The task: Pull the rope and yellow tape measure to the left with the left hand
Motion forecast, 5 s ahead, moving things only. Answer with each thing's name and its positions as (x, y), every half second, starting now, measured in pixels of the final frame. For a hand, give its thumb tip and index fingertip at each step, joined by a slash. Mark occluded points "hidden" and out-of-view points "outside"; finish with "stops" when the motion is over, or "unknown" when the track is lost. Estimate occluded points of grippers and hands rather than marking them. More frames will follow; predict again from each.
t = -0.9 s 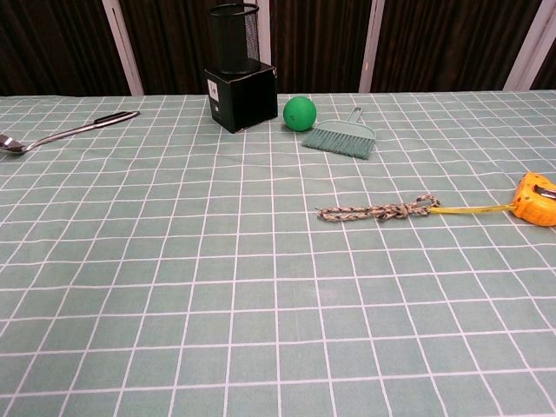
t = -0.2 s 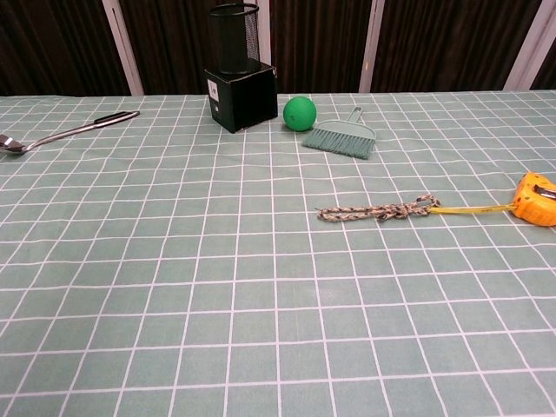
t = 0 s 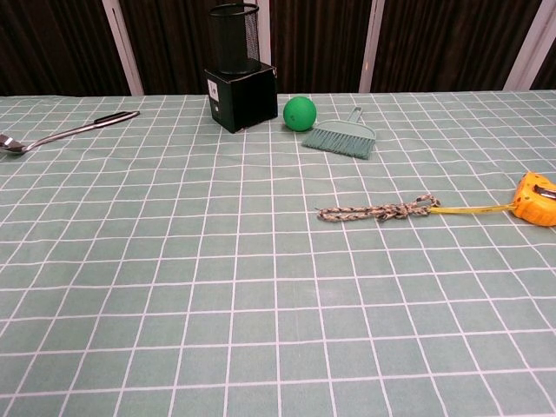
braided rope: (381, 210) (381, 210) (381, 210) (381, 210) (381, 210) (381, 210) (381, 210) (381, 210) (381, 210) (379, 206) (364, 186)
yellow tape measure: (539, 201) (539, 201) (539, 201) (539, 201) (539, 201) (539, 201) (539, 201) (539, 201) (539, 201) (537, 201) (520, 200)
left robot hand: outside outside (50, 161)/(99, 99) (179, 155)/(209, 120) (271, 171)/(288, 153) (302, 206)/(313, 193) (318, 218)/(327, 207) (325, 221)/(333, 211) (326, 221)/(331, 213) (322, 212)/(326, 206) (303, 181)/(307, 175)

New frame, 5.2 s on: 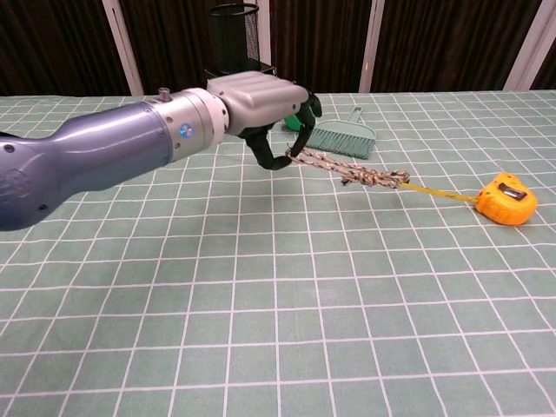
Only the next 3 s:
braided rope: (351, 171) (267, 138) (124, 145) (20, 156) (4, 174) (4, 202) (4, 202)
yellow tape measure: (505, 200) (413, 196) (284, 198) (176, 202) (130, 205) (106, 207) (106, 207)
left robot hand: (289, 160)/(293, 155) (203, 111)/(208, 105) (76, 114)/(80, 107) outside outside outside outside

